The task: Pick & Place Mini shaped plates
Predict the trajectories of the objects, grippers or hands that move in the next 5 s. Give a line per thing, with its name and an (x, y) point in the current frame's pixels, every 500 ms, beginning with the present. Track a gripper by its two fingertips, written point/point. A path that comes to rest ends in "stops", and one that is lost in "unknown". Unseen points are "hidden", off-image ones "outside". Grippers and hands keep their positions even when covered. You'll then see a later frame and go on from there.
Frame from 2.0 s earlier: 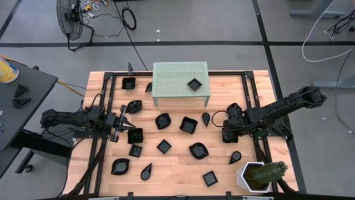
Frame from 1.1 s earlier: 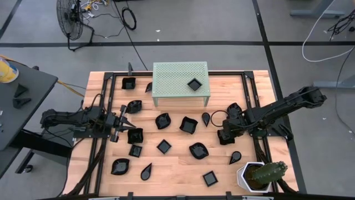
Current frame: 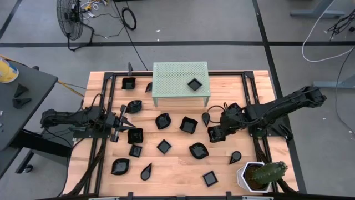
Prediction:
black wavy square dish: (216, 134) (201, 121) (183, 106) (167, 90) (168, 72) (175, 60) (173, 53) (166, 50) (165, 56) (166, 65) (168, 68)
robot's right gripper: (221, 133)/(221, 133) (205, 119)/(205, 119) (185, 107)/(185, 106) (171, 89)/(171, 89) (173, 70)/(173, 70) (181, 61)/(181, 61) (178, 56)/(178, 56) (171, 51)/(171, 51) (168, 65)/(169, 65) (172, 69)/(172, 69) (173, 70)/(173, 70)

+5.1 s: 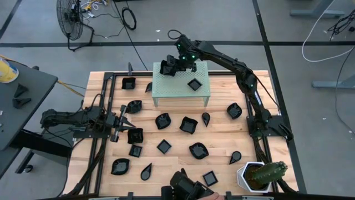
robot's right gripper: (173, 70)/(173, 70) (174, 71)/(174, 71) (174, 73)/(174, 73) (174, 72)/(174, 72) (174, 71)/(174, 71) (172, 71)/(175, 71) (176, 63)/(179, 63) (186, 62)/(189, 60) (200, 68)/(203, 66) (219, 84)/(222, 82) (231, 94)/(235, 92)

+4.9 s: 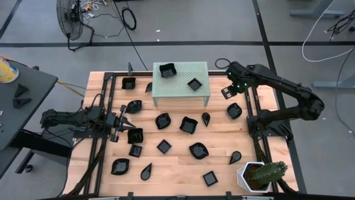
robot's right gripper: (230, 93)/(234, 91) (236, 101)/(242, 98) (239, 107)/(245, 104) (238, 108)/(244, 106) (236, 111)/(242, 109) (230, 114)/(236, 111) (229, 117)/(234, 112) (229, 121)/(233, 115) (226, 122)/(230, 116) stops

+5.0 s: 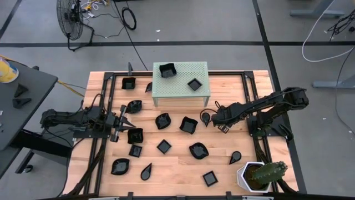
robot's right gripper: (227, 120)/(230, 116) (228, 121)/(232, 116) (231, 123)/(235, 117) (231, 123)/(234, 118) (231, 123)/(235, 117) (233, 121)/(234, 119) (233, 120)/(234, 119) (232, 120)/(233, 119) (232, 120)/(233, 119) (234, 121)/(234, 120) (236, 125)/(237, 120)

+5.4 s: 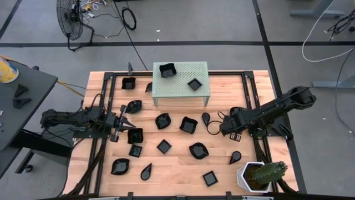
black leaf-shaped dish: (237, 114) (237, 114) (237, 114) (237, 114) (237, 114) (238, 114) (238, 114) (239, 114) (237, 110) (234, 100) (226, 82)
robot's right gripper: (236, 127)/(237, 122) (235, 127)/(237, 122) (232, 127)/(234, 122) (231, 127)/(232, 122) (233, 123)/(235, 118) (234, 122)/(236, 118) (234, 120)/(235, 119) (235, 120)/(235, 120) (232, 116)/(232, 116) (230, 107)/(230, 107) (223, 89)/(223, 89)

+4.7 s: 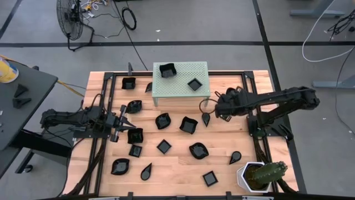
black leaf-shaped dish: (232, 95) (221, 73) (208, 57) (199, 58) (196, 61) (195, 64) (193, 67) stops
robot's right gripper: (228, 100)/(228, 100) (219, 79)/(219, 79) (209, 65)/(209, 65) (202, 66)/(202, 66) (199, 68)/(199, 68) (196, 69)/(196, 69) (194, 73)/(194, 73) (194, 73)/(194, 73) (194, 74)/(194, 73) (195, 74)/(194, 70) (198, 73)/(197, 67)

